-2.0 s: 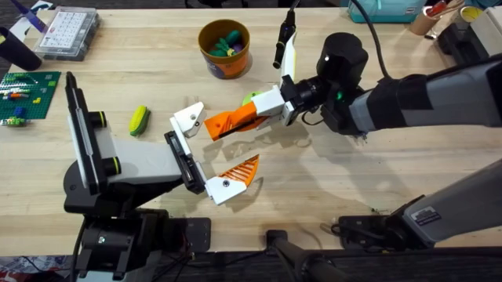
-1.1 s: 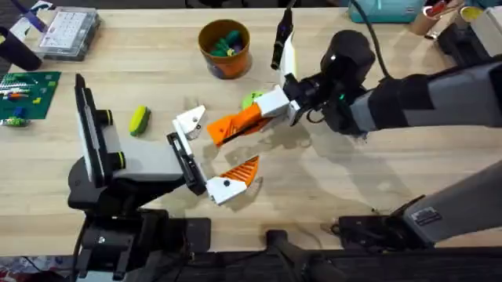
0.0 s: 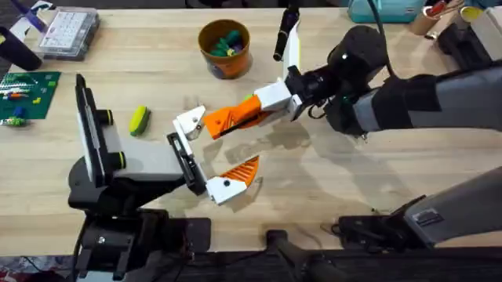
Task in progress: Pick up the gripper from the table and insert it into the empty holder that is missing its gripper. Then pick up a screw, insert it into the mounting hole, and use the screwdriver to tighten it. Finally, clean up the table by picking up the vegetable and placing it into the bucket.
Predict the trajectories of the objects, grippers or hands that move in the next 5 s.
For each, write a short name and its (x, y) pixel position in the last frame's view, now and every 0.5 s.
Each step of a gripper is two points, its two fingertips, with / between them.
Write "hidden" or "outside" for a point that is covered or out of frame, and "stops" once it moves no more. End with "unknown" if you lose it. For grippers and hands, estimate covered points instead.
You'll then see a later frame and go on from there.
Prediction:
orange ribbed gripper finger: (225, 121) (224, 118) (223, 125) (222, 123) (219, 125) (218, 123) (217, 122) (215, 120) (212, 119) (209, 118) (206, 117)
robot's right gripper: (236, 120)/(236, 120) (234, 117)/(234, 117) (233, 123)/(233, 123) (232, 121)/(232, 121) (228, 125)/(228, 125) (228, 123)/(228, 123) (226, 120)/(226, 120) (225, 119)/(225, 119) (220, 119)/(220, 119) (219, 118)/(219, 118) (208, 118)/(208, 118)

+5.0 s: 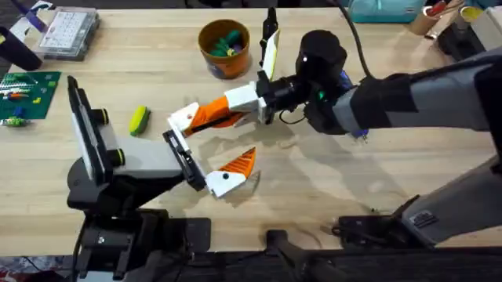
robot's right gripper: (208, 118)/(208, 118) (209, 115)/(209, 115) (205, 113)/(205, 113) (203, 112)/(203, 112) stops

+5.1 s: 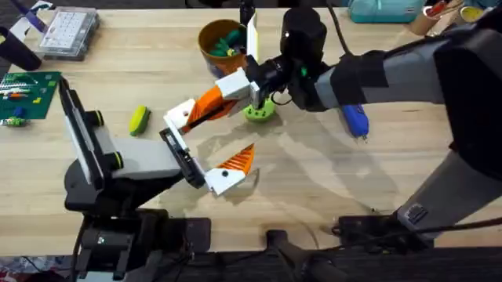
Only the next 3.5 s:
orange ribbed gripper finger: (201, 113) (206, 117) (209, 119) stops
robot's right gripper: (201, 110)/(201, 110) (191, 98)/(200, 117) (189, 97)/(199, 117) (196, 86)/(205, 108) (227, 51)/(229, 78) outside/(263, 23) (296, 28)/(313, 48) (308, 82)/(342, 70)

